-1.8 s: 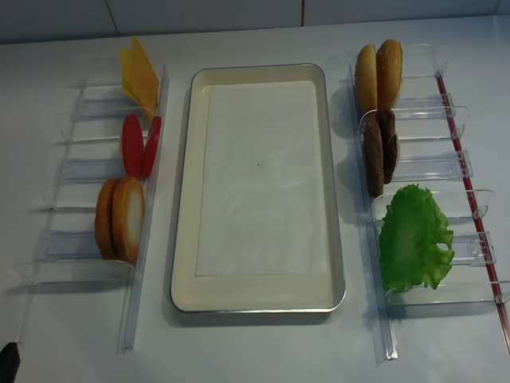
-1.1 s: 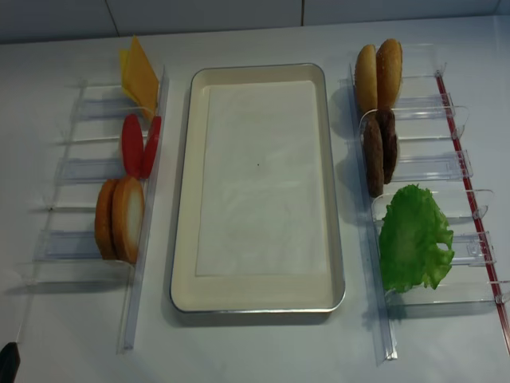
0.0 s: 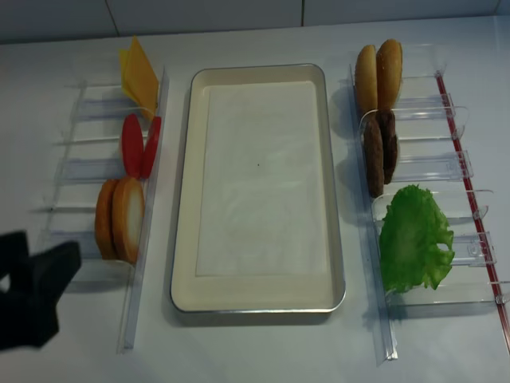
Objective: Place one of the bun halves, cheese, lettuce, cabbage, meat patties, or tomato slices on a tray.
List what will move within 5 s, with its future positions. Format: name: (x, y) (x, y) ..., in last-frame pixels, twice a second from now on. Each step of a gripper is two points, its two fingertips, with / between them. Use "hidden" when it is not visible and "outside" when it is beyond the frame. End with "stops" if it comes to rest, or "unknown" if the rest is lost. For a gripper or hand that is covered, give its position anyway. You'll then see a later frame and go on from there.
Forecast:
bun half with pale cut face: (128, 219) (128, 219) (128, 219) (128, 219) (129, 220) (129, 220) (129, 220) (128, 220) (128, 220) (125, 217) (124, 209)
brown bun half: (108, 219) (108, 219) (108, 219) (108, 219) (107, 220) (104, 221) (103, 221) (105, 221) (106, 221) (106, 221) (120, 221)
black gripper: (77, 249)/(24, 238) (119, 188)/(85, 189) (133, 184)/(101, 187) (143, 186)/(111, 190) (146, 194)/(113, 197) (144, 200)/(113, 202) (135, 203)/(112, 205) (129, 205)/(112, 206) (129, 204)/(111, 205) (124, 202)/(108, 203) (120, 195)/(105, 198)

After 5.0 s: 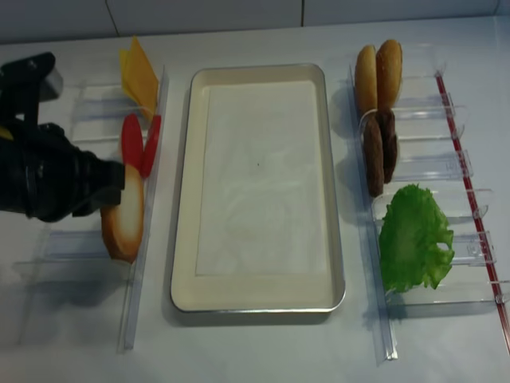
bun half with pale cut face: (124, 209) (175, 201) (226, 192) (255, 200) (264, 208) (266, 210) (267, 215) (267, 216) (263, 221) stops
black gripper: (120, 195)/(105, 198) (164, 187)/(152, 191) (209, 179)/(198, 185) (237, 186)/(228, 192) (248, 194)/(239, 199) (251, 195)/(242, 201) (252, 201)/(243, 206) (251, 203)/(242, 209) (250, 205)/(230, 212) (239, 176)/(212, 176) (147, 142)/(120, 151)

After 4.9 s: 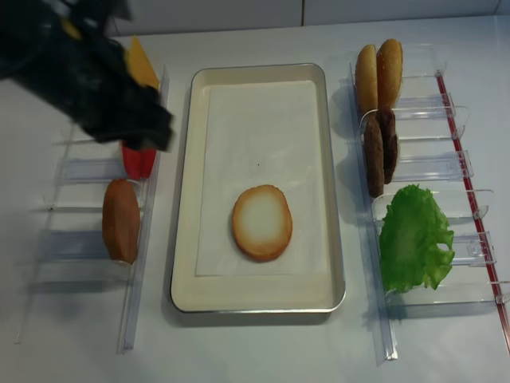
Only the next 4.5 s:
black gripper: (169, 142)/(139, 144) (40, 148)/(24, 194) (35, 288)/(25, 305) (37, 363)/(32, 364) (35, 355)/(30, 356) (27, 351)/(21, 352) (18, 347)/(13, 348) (9, 343)/(4, 344) stops

